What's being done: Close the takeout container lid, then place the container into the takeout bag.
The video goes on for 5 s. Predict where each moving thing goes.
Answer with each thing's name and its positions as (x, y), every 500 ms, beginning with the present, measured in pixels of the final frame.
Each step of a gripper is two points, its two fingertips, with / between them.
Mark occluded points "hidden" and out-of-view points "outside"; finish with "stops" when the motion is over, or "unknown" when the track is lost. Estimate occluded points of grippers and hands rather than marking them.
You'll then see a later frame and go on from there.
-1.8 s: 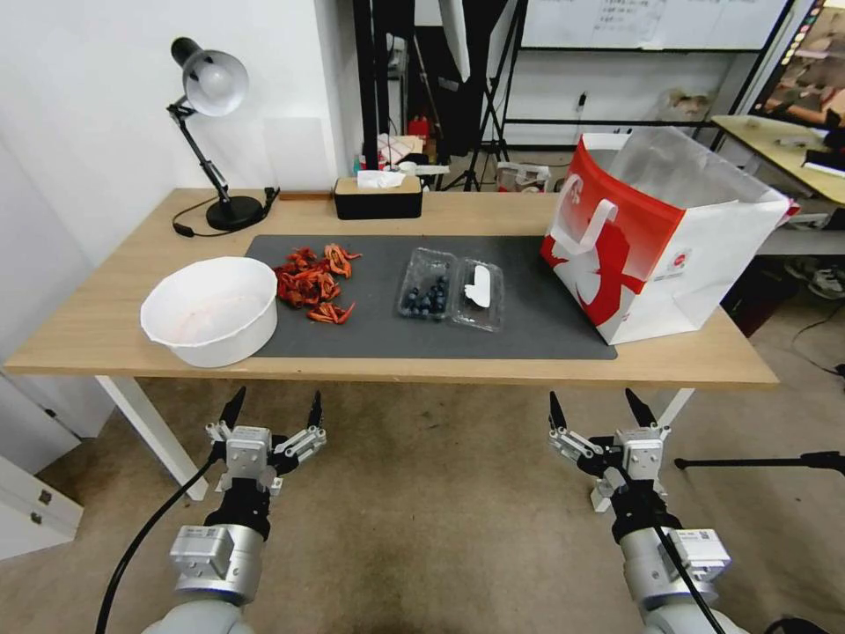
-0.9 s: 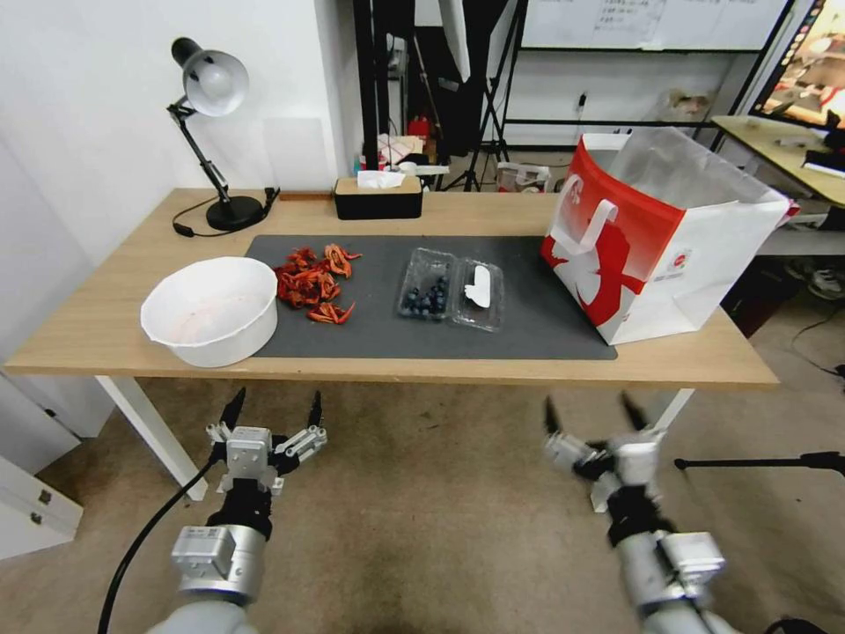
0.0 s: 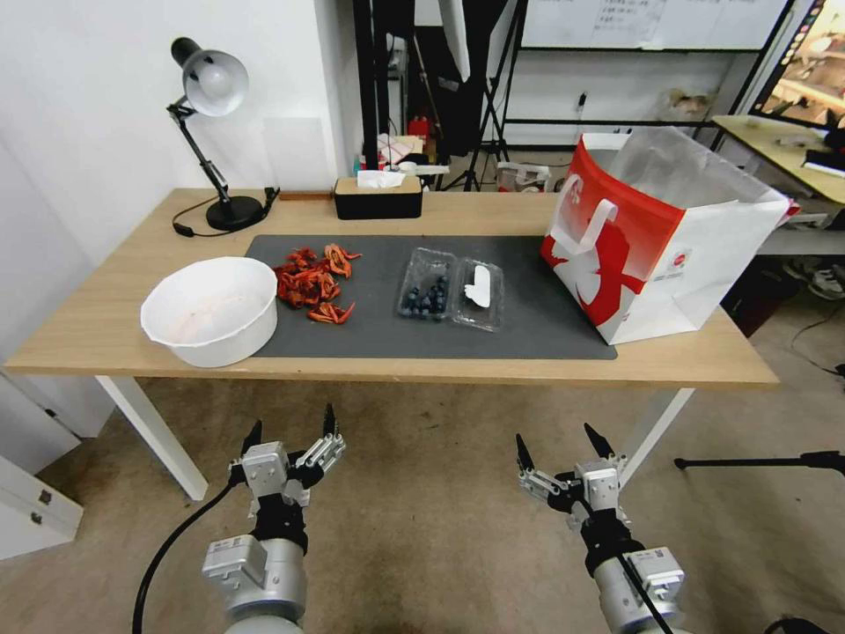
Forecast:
robot's left gripper: (263, 421)/(330, 404) (266, 417)/(332, 405) (274, 408)/(340, 401) (275, 410)/(340, 402) (273, 412)/(337, 403) (272, 413)/(336, 404) stops
robot's right gripper: (583, 426)/(518, 437) (583, 422)/(518, 433) (581, 366)/(517, 377) (530, 320)/(474, 331) (507, 300)/(455, 321) (495, 299)/(447, 321) (496, 298)/(449, 321) (500, 299)/(453, 321) (510, 294)/(462, 314) (516, 290)/(468, 310) (522, 301)/(471, 321)

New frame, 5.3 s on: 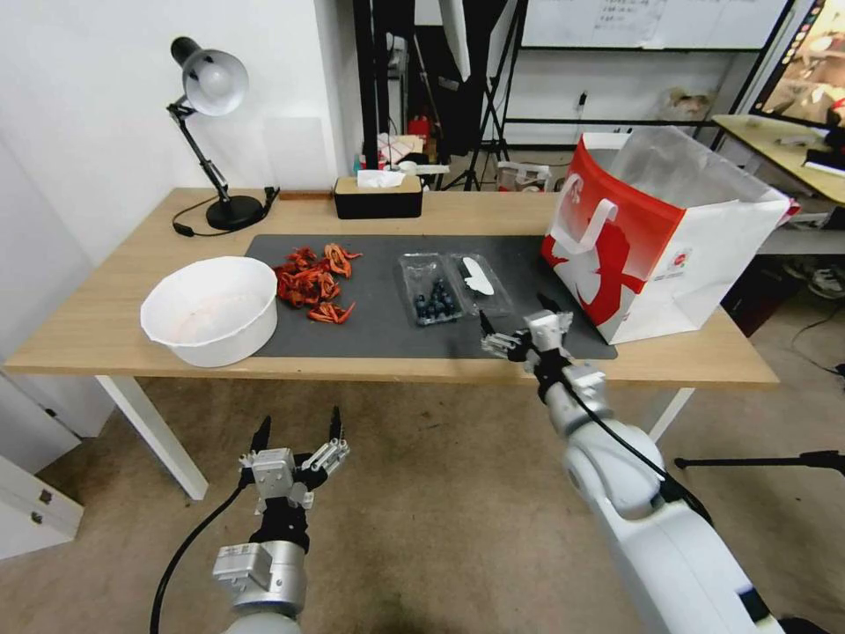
robot's left gripper: (272, 418)/(336, 407) (274, 415)/(339, 406) (286, 410)/(351, 406) (297, 409)/(362, 410) (296, 408)/(360, 410) (296, 407)/(360, 409) (292, 405)/(357, 407) stops
robot's right gripper: (538, 296)/(482, 313) (588, 331)/(524, 339) (608, 407)/(543, 411) (601, 409)/(536, 414) (590, 409)/(525, 415) (551, 362)/(496, 365) (505, 323)/(480, 293) (493, 318)/(480, 276) (477, 323)/(463, 280) (475, 320)/(462, 276) (471, 316)/(459, 272)

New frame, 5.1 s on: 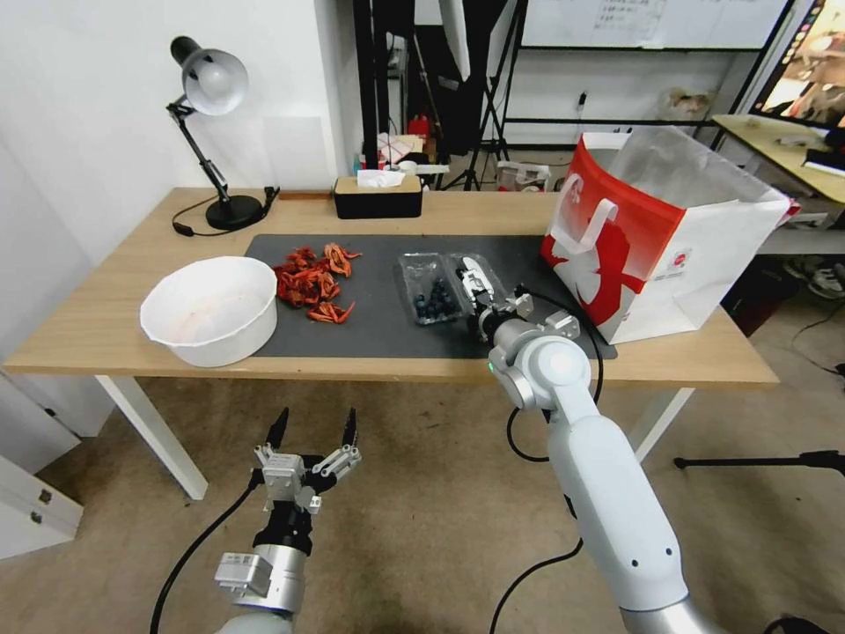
clear plastic blueberry container: (454, 287) (454, 287) (455, 285) (454, 281) (451, 278) (442, 276) (431, 279) (427, 282) (426, 283) (421, 281) (417, 280)
robot's right gripper: (471, 315)/(458, 271) (472, 313)/(459, 270) (476, 310)/(462, 267) (493, 294)/(470, 256) (499, 279)/(465, 253) (474, 267)/(438, 252) (448, 273)/(414, 261) (438, 283)/(408, 264) (435, 286)/(406, 263) (443, 283)/(407, 266) (437, 280)/(412, 269)

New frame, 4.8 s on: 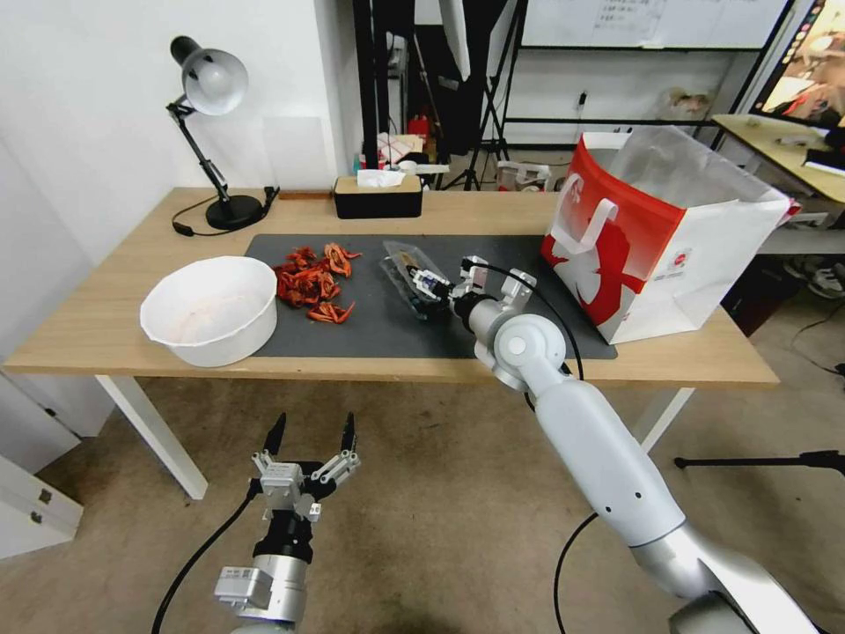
robot's left gripper: (287, 414)/(351, 414) (286, 415)/(351, 414) (284, 405)/(348, 404) (289, 388)/(348, 381) (308, 345)/(353, 331) (315, 321)/(346, 294) (318, 293)/(346, 265) (339, 277)/(364, 246) (366, 280)/(394, 252) (375, 286)/(407, 260) (380, 288)/(412, 262)
robot's right gripper: (440, 282)/(408, 267) (434, 283)/(422, 278) (432, 287)/(432, 287) stops

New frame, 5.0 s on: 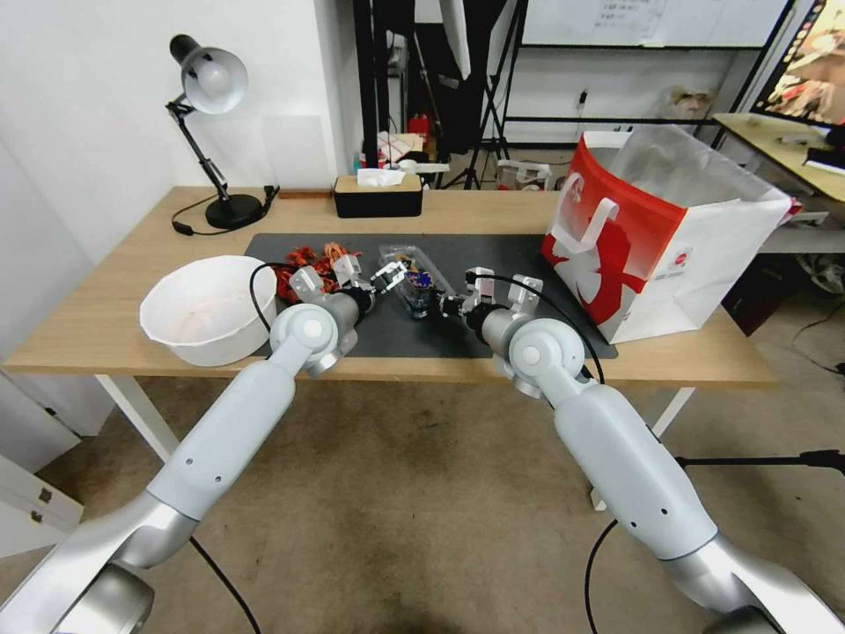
clear plastic blueberry container: (416, 281) (417, 281) (417, 281) (417, 281) (418, 281) (420, 281) (422, 277) (427, 276) (447, 256) (528, 187) (610, 118)
robot's left gripper: (380, 288)/(412, 262) (383, 290)/(416, 265) (389, 292)/(421, 268) (404, 288)/(419, 278) (409, 281)/(409, 281) (414, 279)/(414, 279) (413, 275)/(413, 275) (419, 273)/(419, 273) (423, 258)/(424, 258) (468, 157)/(468, 157) (579, 72)/(580, 72)
robot's right gripper: (435, 292)/(434, 292) (436, 294)/(436, 294) (436, 294)/(436, 294) (437, 295)/(437, 295) (436, 295)/(436, 295) (478, 288)/(478, 288) (523, 323)/(523, 323) (534, 380)/(516, 381) (552, 396)/(501, 397) stops

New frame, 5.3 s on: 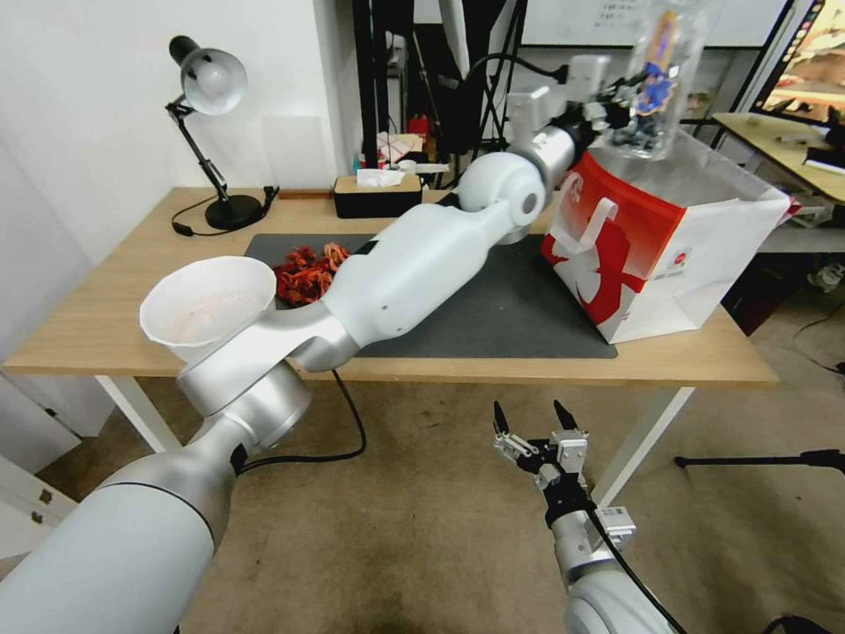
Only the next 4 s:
clear plastic blueberry container: (659, 77) (663, 94) (665, 122) (662, 178) hidden hidden hidden hidden hidden
robot's left gripper: (650, 67)/(650, 66) (651, 87)/(651, 87) (658, 103)/(662, 105) (643, 84)/(686, 98) (583, 86)/(655, 99) (431, 187)/(488, 203) (343, 255)/(401, 267) (285, 339)/(346, 342) (277, 384)/(340, 382)
robot's right gripper: (553, 402)/(496, 404) (554, 402)/(497, 403) (556, 401)/(499, 401) (554, 398)/(498, 399) (554, 396)/(496, 397) (565, 388)/(506, 389) (586, 370)/(521, 372) stops

